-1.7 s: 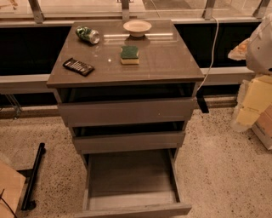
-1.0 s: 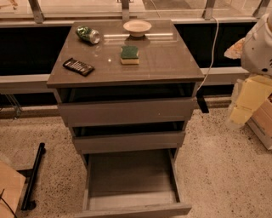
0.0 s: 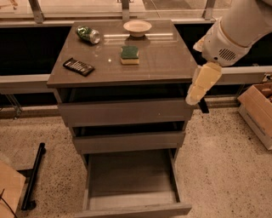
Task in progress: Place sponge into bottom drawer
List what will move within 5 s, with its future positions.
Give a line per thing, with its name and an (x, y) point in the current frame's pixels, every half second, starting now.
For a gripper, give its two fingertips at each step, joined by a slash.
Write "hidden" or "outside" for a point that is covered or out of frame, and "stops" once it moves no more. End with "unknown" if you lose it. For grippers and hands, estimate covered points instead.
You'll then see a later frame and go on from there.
robot gripper with yellow fingers: (191, 103)/(188, 95) (172, 97)/(171, 90) (154, 92)/(154, 84) (141, 84)/(142, 76) (135, 81)/(137, 72) (129, 81)/(132, 71) (119, 77)/(124, 65) (115, 72)/(121, 60) (113, 69)/(121, 56) (112, 65)/(121, 53) (113, 61)/(122, 50)

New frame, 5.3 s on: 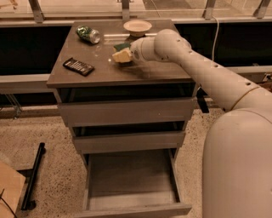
green and yellow sponge: (123, 50) (126, 54) (129, 58) (134, 76) (143, 102) (146, 124) (150, 147) (150, 150) (150, 159) (151, 164) (148, 165)
robot gripper with yellow fingers: (114, 57)/(122, 49) (119, 63)/(127, 51) (125, 68)/(133, 53) (132, 87)/(139, 69) (143, 112)/(147, 93) (146, 133)/(149, 117) (148, 154)/(151, 141) (149, 157)/(151, 144) (149, 165)/(152, 153) (150, 171)/(152, 158) (147, 172)/(150, 159)

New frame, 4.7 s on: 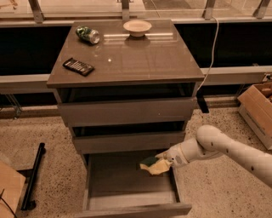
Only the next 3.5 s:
green and yellow sponge: (151, 164) (147, 165) (146, 167) (148, 170) (145, 172) (141, 175) (139, 182) (136, 187)
robot gripper with yellow fingers: (150, 171)/(152, 158) (146, 172)/(149, 160) (145, 174)/(149, 162) (146, 176)/(150, 165) (143, 178)/(147, 167) (139, 181)/(143, 171) (136, 188)/(141, 178) (132, 193)/(138, 182)

